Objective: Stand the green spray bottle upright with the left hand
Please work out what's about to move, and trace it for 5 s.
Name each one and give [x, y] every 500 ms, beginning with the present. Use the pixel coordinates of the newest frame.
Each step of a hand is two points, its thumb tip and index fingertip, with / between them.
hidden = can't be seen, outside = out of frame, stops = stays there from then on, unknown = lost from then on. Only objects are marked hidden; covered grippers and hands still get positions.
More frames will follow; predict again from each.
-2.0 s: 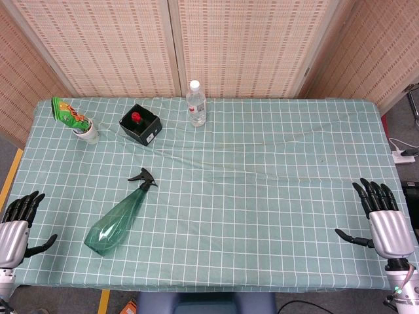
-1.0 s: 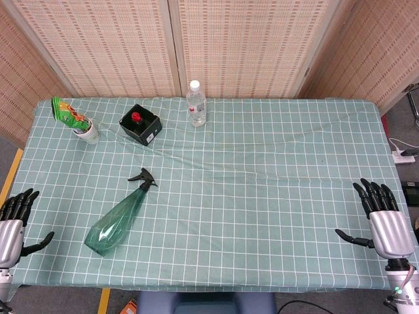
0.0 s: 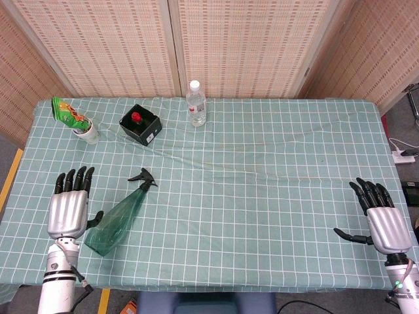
left hand: [102, 211]/[93, 167] [126, 208]/[117, 166] [125, 201]/[123, 160] [128, 204]/[126, 165] [133, 207]/[130, 173] [139, 199]/[137, 169] [139, 198]/[130, 173] [141, 198]/[130, 174] [140, 198]/[126, 176] [140, 198]/[126, 175] [135, 196]/[118, 175]

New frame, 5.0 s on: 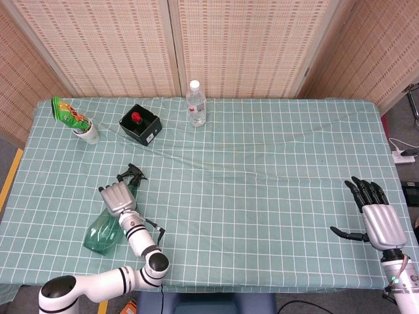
green spray bottle: [113, 216] [117, 189] [115, 174] [113, 158] [111, 152] [114, 157] [116, 159] stops
left hand: [135, 196]/[118, 175] [134, 177]/[116, 152] [118, 165]/[91, 142] [110, 152]/[77, 131] [112, 152]/[81, 130] [118, 159]/[92, 136] [120, 162]/[95, 138] [119, 161]/[93, 137] [117, 162]/[91, 137] [115, 165]/[87, 137] [113, 167]/[86, 137]
right hand: [330, 227]/[345, 181] [332, 227]/[347, 181] [333, 226]/[349, 180] [334, 225]/[352, 180] [336, 225]/[354, 180] [336, 224]/[355, 180] [336, 225]/[354, 180] [335, 225]/[353, 181] stops

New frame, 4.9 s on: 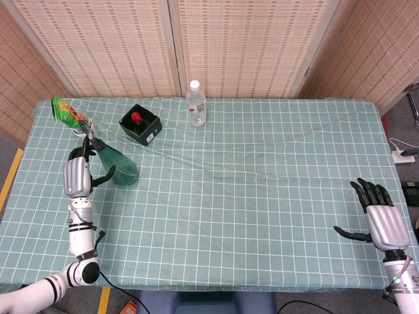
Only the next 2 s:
left hand: [115, 166]/[86, 137] [107, 169]/[83, 137] [88, 174]/[60, 141] [70, 203]/[66, 175] [63, 223]/[63, 185]

